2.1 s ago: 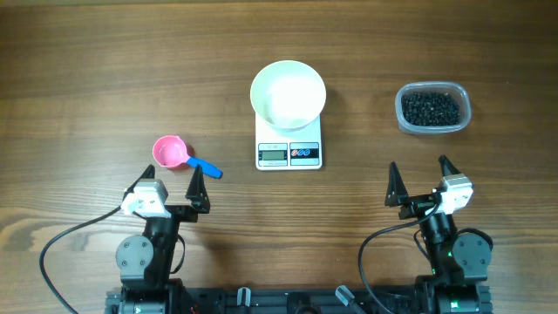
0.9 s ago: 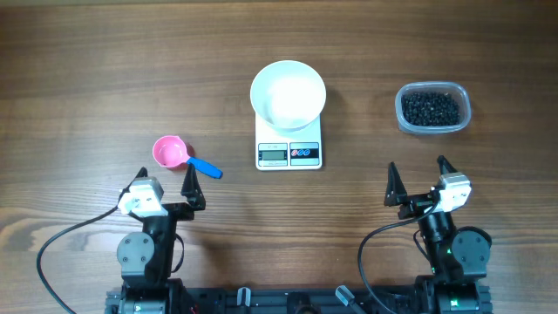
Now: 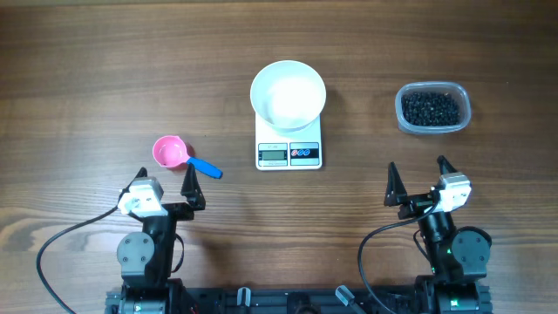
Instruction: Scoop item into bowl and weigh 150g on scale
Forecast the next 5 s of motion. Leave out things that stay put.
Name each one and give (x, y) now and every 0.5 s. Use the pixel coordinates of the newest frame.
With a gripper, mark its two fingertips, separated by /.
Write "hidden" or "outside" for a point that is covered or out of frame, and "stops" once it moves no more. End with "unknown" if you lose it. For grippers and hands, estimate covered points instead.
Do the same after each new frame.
robot's left gripper: (145, 169)/(190, 165) (145, 169)/(190, 165) (145, 168)/(189, 164) (120, 154)/(170, 143) (175, 133)/(216, 129) (142, 157)/(173, 125) (144, 170)/(170, 136) (150, 168)/(175, 134) (160, 169)/(178, 144) (160, 179)/(173, 154) (168, 167)/(168, 167)

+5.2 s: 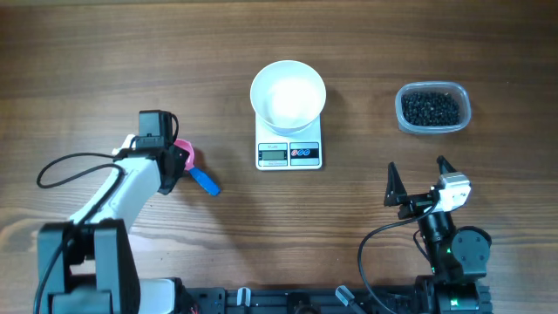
pink scoop with blue handle: (187, 165) (196, 170) (212, 174) (217, 169) (216, 163) (216, 158) (216, 153) (223, 145) (216, 152) (215, 152) (226, 150)
robot's left gripper: (171, 169)/(171, 169) (178, 178)/(178, 178) (201, 180)/(201, 180) (196, 171)/(196, 171) (197, 163)/(197, 163) (197, 161)/(197, 161) (197, 157)/(197, 157) (209, 147)/(209, 147) (194, 168)/(194, 168) (194, 166)/(194, 165) (211, 166)/(211, 166)
robot's right gripper: (391, 164)/(437, 157) (391, 164)/(437, 157) (391, 164)/(437, 157) (391, 164)/(437, 157) (391, 164)/(437, 157) (391, 164)/(437, 157) (391, 164)/(437, 157) (391, 164)/(437, 157) (384, 166)/(383, 175) (363, 164)/(373, 169) (294, 167)/(306, 162)

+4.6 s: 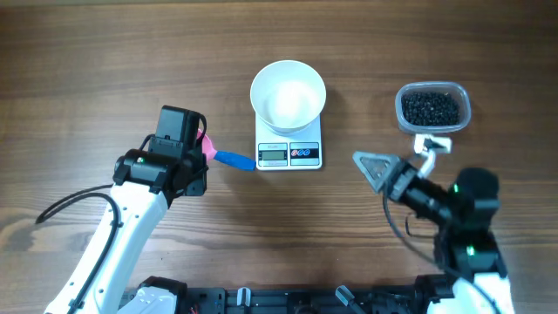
pink scoop with blue handle: (215, 151) (230, 151) (253, 153) (263, 150) (268, 151) (269, 152) (269, 152) (269, 152) (270, 155) (285, 164) (329, 164)
robot's left gripper: (196, 166)/(196, 166) (214, 166)/(214, 166) (240, 164)/(240, 163) (248, 163)/(248, 163) (253, 163)/(253, 163) (253, 163)/(253, 163) (253, 164)/(253, 163) (253, 164)/(253, 163) (252, 170)/(253, 157) (234, 187)/(240, 141) (203, 184)/(217, 148)
robot's right gripper: (355, 156)/(367, 163) (287, 165)/(301, 162) (272, 157)/(284, 159) (275, 155)/(282, 158) (276, 155)/(281, 157) (278, 156)/(280, 157) (279, 157)/(279, 157) (277, 159)/(279, 159) (277, 161)/(277, 161) (282, 170)/(282, 170) (351, 178)/(351, 178)

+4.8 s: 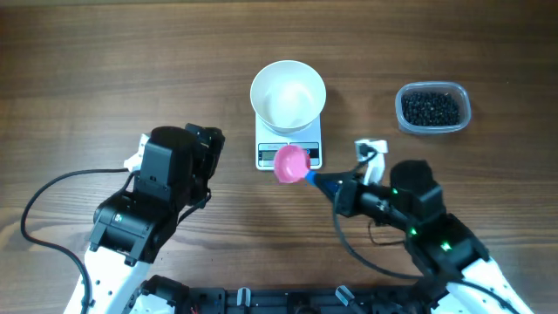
pink scoop with blue handle: (307, 172) (363, 153) (404, 139) (402, 139) (401, 140) (401, 140) (401, 140) (406, 137) (403, 130) (394, 124) (387, 127)
robot's left gripper: (204, 174)/(217, 131) (222, 162)/(222, 162) (300, 140)/(300, 140) (295, 147)/(295, 147) (293, 150)/(293, 150) (295, 151)/(295, 151) (297, 152)/(297, 152) (273, 135)/(276, 135) (192, 116)/(194, 116) (150, 157)/(199, 145) (196, 155)/(240, 183)
robot's right gripper: (316, 178)/(316, 178) (396, 157)/(397, 157) (409, 152)/(410, 152) (406, 151)/(407, 151) (406, 151)/(407, 151) (406, 151)/(407, 151) (406, 151)/(407, 151) (409, 150)/(410, 151) (403, 135)/(404, 135) (397, 133)/(397, 133) (388, 137)/(388, 137)

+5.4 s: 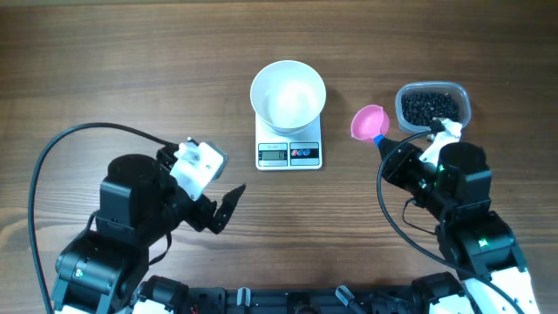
pink scoop with blue handle: (378, 134) (379, 137) (379, 138) (380, 140) (381, 141) (381, 144) (381, 144) (387, 144) (401, 142) (416, 140) (425, 125)
robot's left gripper: (201, 153)/(242, 187) (206, 142)/(243, 181) (206, 141)/(242, 178) (206, 141)/(242, 178) (211, 141)/(246, 175) (212, 141)/(246, 175) (208, 141)/(244, 177) (210, 141)/(245, 176) (215, 142)/(249, 178) stops
robot's right gripper: (383, 142)/(383, 142) (385, 146)/(385, 147) (385, 147)/(385, 147) (386, 149)/(387, 149) (386, 150)/(387, 150) (386, 152)/(387, 153) (386, 153)/(387, 153) (386, 154)/(387, 154) (388, 159)/(389, 159) (418, 146)/(419, 146) (424, 127)/(425, 127)

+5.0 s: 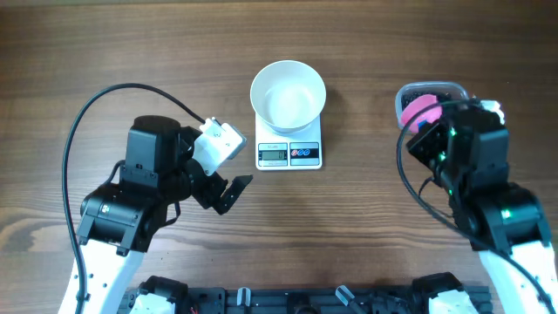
pink scoop with blue handle: (425, 125) (432, 109) (435, 106) (437, 112) hidden hidden hidden (442, 109) (445, 111) (448, 115) (446, 118)
robot's right gripper: (424, 127)/(425, 127) (431, 110)/(432, 111) (435, 110)/(435, 111) (435, 115)/(436, 115) (433, 104)/(434, 104) (449, 109)/(450, 109) (435, 110)/(436, 110) (434, 111)/(434, 111) (442, 117)/(442, 117) (442, 122)/(443, 122) (441, 122)/(442, 122)

